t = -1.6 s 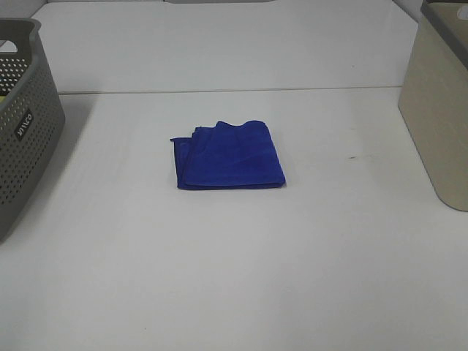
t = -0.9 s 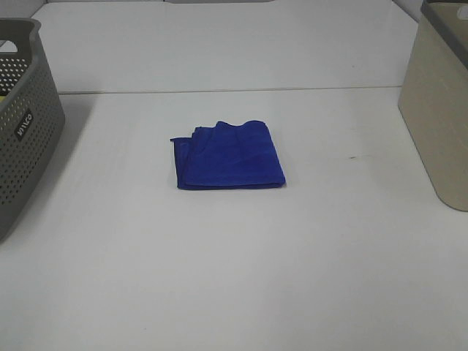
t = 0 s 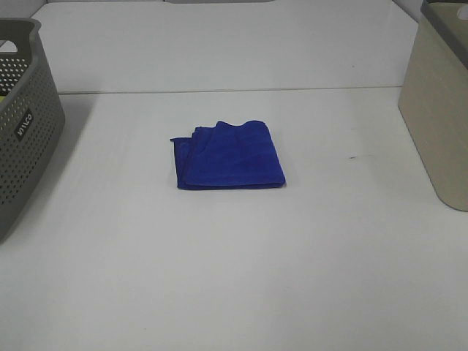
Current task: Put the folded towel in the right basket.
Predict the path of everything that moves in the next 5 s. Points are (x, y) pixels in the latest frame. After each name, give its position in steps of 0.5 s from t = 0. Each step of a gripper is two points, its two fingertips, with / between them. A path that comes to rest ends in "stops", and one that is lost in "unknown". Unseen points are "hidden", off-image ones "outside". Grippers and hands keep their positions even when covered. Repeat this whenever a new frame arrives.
folded blue towel: (228, 157) (228, 157) (228, 157) (228, 157) (228, 157) (228, 157) (228, 157) (223, 158) (209, 159) (195, 161) (223, 140)
black robot gripper: outside outside outside outside outside outside (337, 58)/(402, 79) (269, 117)/(318, 129) (246, 134)/(286, 143) (223, 150)/(253, 156) (209, 160)/(234, 164)

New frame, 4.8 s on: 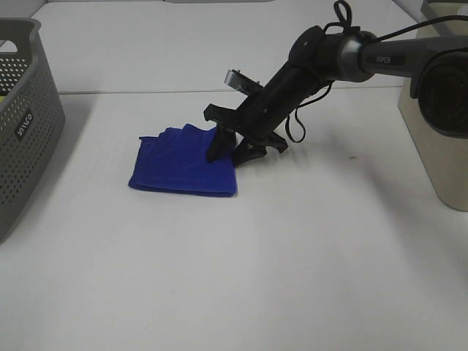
folded blue towel: (186, 162) (278, 109) (369, 55) (455, 6) hidden hidden hidden hidden hidden hidden hidden

